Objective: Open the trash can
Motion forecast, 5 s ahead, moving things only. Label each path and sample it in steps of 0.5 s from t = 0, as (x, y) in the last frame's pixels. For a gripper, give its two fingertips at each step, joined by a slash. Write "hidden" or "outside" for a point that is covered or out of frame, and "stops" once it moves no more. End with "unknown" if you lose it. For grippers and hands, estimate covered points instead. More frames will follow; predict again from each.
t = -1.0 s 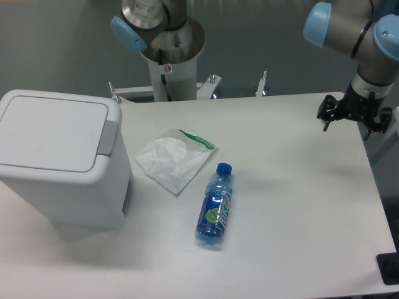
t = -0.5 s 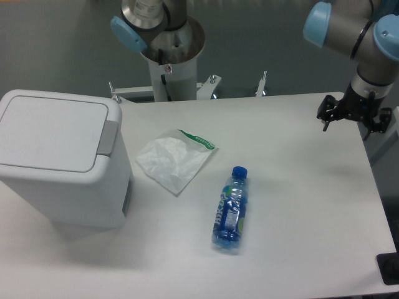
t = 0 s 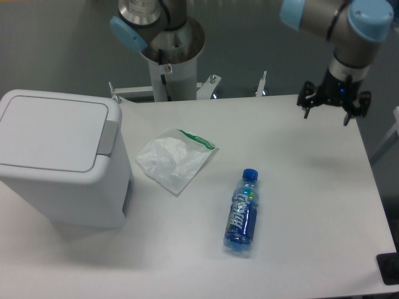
white trash can lid: (51, 133) (51, 133) (51, 133) (51, 133) (51, 133) (51, 133) (50, 132) (47, 129) (30, 124) (5, 118) (5, 118)
blue plastic bottle: (243, 212) (241, 212) (227, 209) (224, 208) (223, 208) (226, 209) (237, 212) (239, 212) (232, 211) (222, 208) (216, 206)
gripper: (346, 122)/(309, 115) (329, 107)/(289, 108) (286, 129)/(243, 130) (226, 156)/(181, 158) (173, 147)/(127, 144) (159, 146)/(114, 142) (154, 150)/(109, 145) (154, 151)/(110, 147) (154, 148)/(107, 143) (169, 136)/(120, 132) (306, 118)/(260, 120)

